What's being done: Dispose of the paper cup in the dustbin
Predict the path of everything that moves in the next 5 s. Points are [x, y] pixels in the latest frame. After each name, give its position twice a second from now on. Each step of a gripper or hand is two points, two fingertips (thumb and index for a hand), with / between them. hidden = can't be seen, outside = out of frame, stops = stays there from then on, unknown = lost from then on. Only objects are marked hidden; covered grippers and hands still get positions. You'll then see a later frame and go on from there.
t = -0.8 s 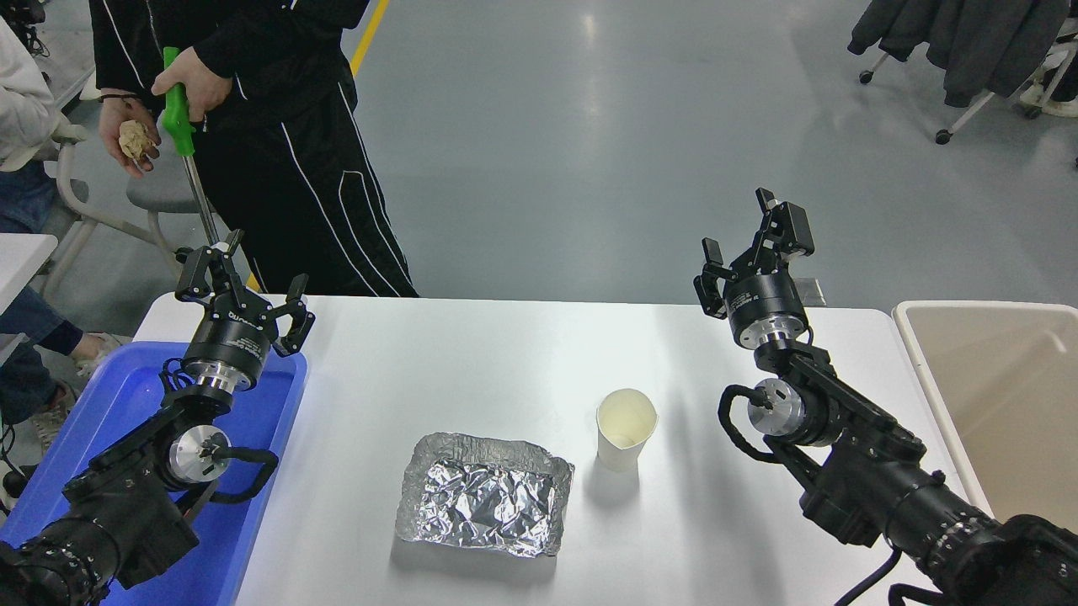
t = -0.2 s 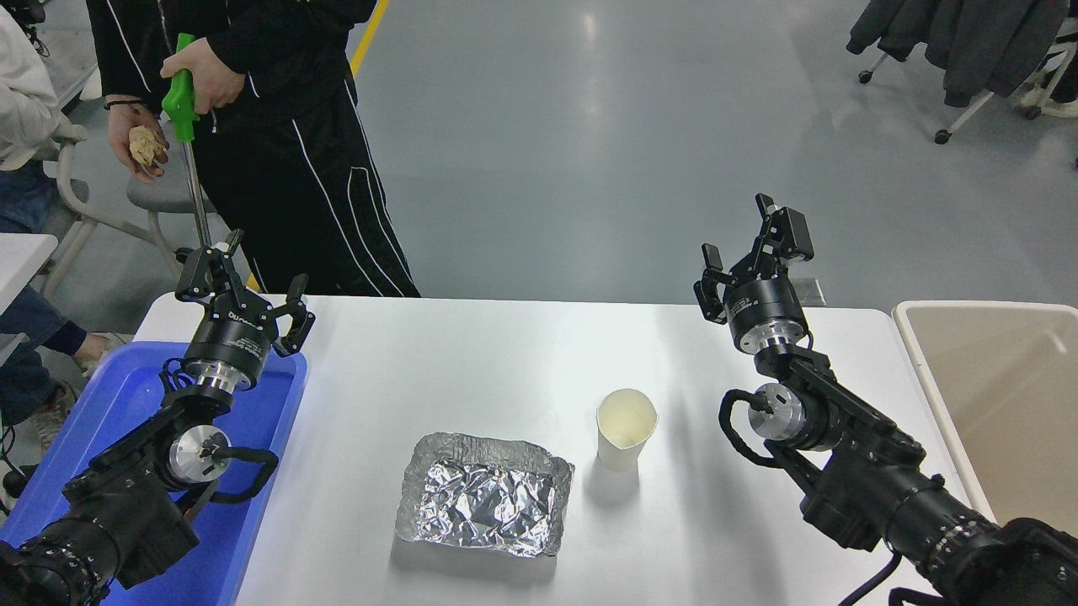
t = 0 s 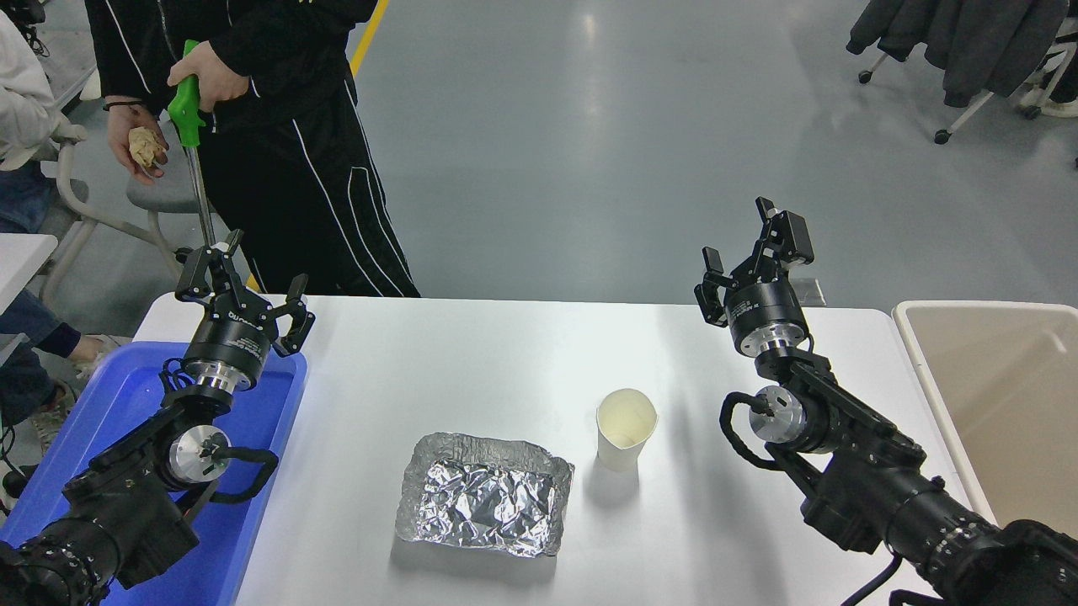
white paper cup: [625, 428] [625, 428] [625, 428] [625, 428] [625, 428] [625, 428] [625, 428] [625, 428] [628, 426] [640, 415] [598, 374]
grabber stick with green handle: [200, 183] [197, 180] [195, 180] [202, 185] [198, 183] [194, 182] [195, 185] [190, 183] [188, 183] stops
robot's right gripper: [763, 195]/[713, 239] [754, 199]/[707, 245] [771, 201]/[729, 248] [723, 130]/[715, 185] [665, 146]/[712, 180] [632, 269]/[694, 255] [623, 351]/[679, 322] [631, 409]/[684, 381] [637, 416]/[655, 407] [652, 408]/[652, 408] [613, 383]/[613, 383]

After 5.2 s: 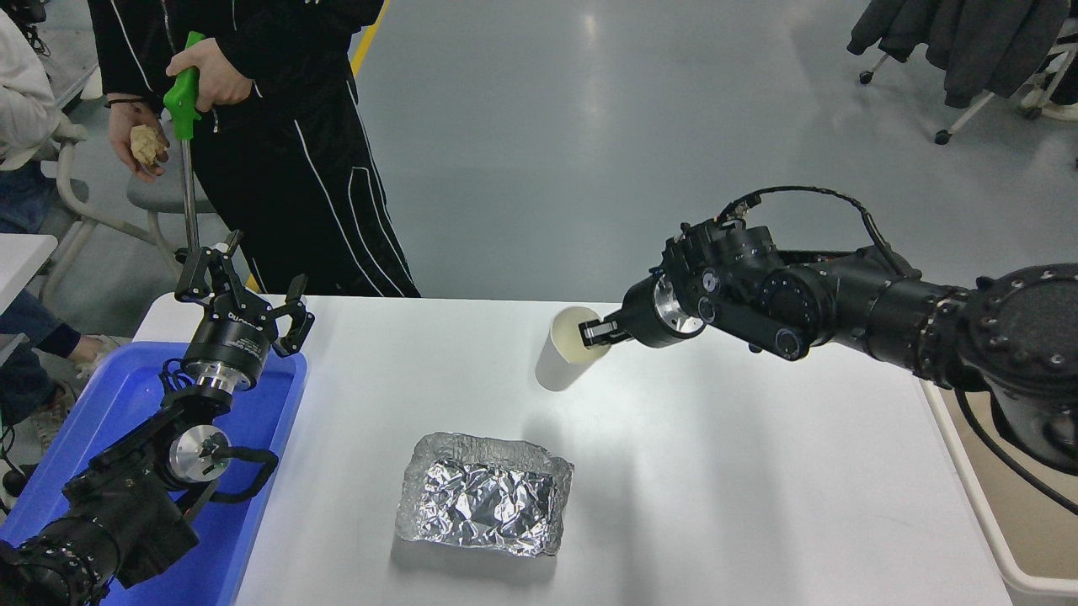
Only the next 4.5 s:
white paper cup: [571, 347] [573, 225] [714, 137] [895, 140] [1012, 190] hidden [1048, 423] [1005, 442] hidden hidden
grabber stick with green handle: [189, 177] [190, 178] [196, 176] [204, 161] [208, 151] [232, 160] [247, 165] [177, 183] [101, 209] [56, 220]
crumpled beige paper ball: [147, 145] [147, 145] [150, 144] [170, 135] [203, 132] [244, 133] [284, 115] [247, 132] [145, 163] [81, 180]
left hand: [167, 143]/[158, 172] [167, 143]/[160, 172] [169, 141]/[166, 170] [183, 127]/[199, 162] [212, 127]/[240, 154] [251, 126]/[267, 148] [294, 133]/[317, 127] [247, 157]/[274, 152] [142, 191]/[172, 187] [77, 206]/[109, 203]
right hand: [168, 72]/[200, 108] [168, 72]/[202, 109] [179, 61]/[209, 98] [205, 12]/[224, 58] [244, 8]/[253, 39] [314, 8]/[321, 35] [420, 20]/[424, 65] [398, 81]/[389, 123] [293, 104]/[287, 145] [225, 113]/[222, 152]
robot's right gripper: [583, 345]/[583, 345] [583, 237]/[583, 237] [730, 138]/[730, 138] [915, 148]/[915, 148] outside outside [1067, 436]/[1067, 436] [1042, 409]/[1062, 475] [1021, 302]/[1029, 366] [968, 76]/[932, 149]

